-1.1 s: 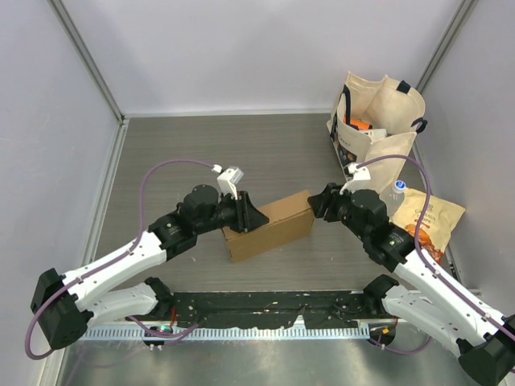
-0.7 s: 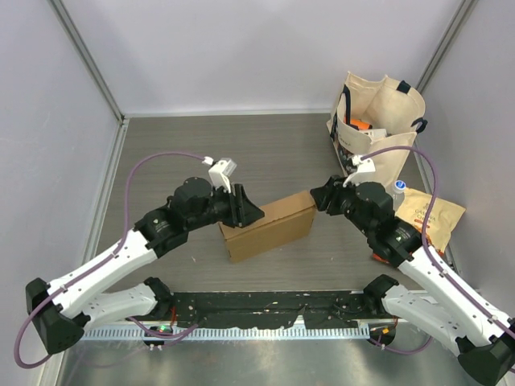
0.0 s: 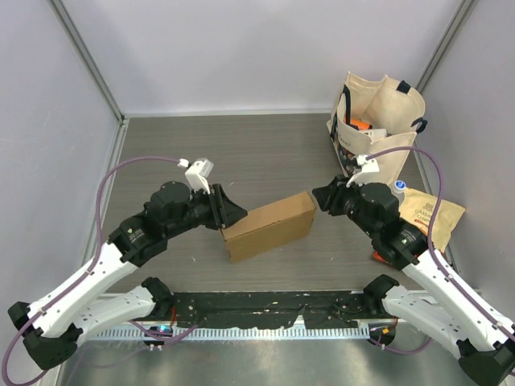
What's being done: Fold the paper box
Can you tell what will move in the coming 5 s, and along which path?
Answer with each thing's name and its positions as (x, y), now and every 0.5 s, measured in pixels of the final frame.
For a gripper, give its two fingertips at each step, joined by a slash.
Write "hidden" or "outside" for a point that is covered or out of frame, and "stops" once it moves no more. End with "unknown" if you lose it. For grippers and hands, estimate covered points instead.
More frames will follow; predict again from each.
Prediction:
brown cardboard box: (268, 226) (268, 226) (269, 227) (269, 228) (269, 228) (271, 228) (273, 228) (274, 220) (264, 195) (249, 167) (249, 199)
robot's left gripper: (240, 211)/(247, 212) (227, 228)/(235, 227) (229, 229)/(238, 228) (209, 211)/(235, 208) (219, 243)/(233, 235) (227, 237)/(235, 233) (230, 232)/(237, 230) (232, 226)/(240, 223) (225, 172)/(232, 167) (216, 137)/(223, 134) (203, 218)/(214, 213)
robot's right gripper: (314, 190)/(321, 190) (311, 202)/(318, 202) (310, 203)/(316, 203) (302, 192)/(316, 190) (308, 200)/(321, 198) (312, 209)/(317, 209) (316, 211)/(320, 212) (313, 207)/(317, 207) (299, 168)/(305, 169) (287, 157)/(292, 158) (276, 232)/(281, 230)

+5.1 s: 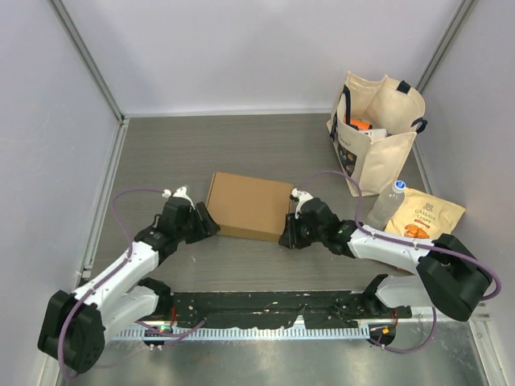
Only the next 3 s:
brown cardboard box: (249, 206) (250, 196) (248, 206) (248, 187) (245, 144) (244, 138) (244, 138)
robot's left gripper: (205, 231)/(219, 226) (204, 216)/(225, 209) (198, 227)/(218, 215) (211, 200)/(223, 190) (210, 153)/(220, 144) (203, 151)/(218, 136) (206, 150)/(229, 145)
robot's right gripper: (278, 242)/(284, 240) (278, 221)/(293, 221) (281, 216)/(293, 216) (281, 192)/(287, 193) (272, 141)/(279, 142) (267, 134)/(285, 136) (308, 161)/(332, 163)

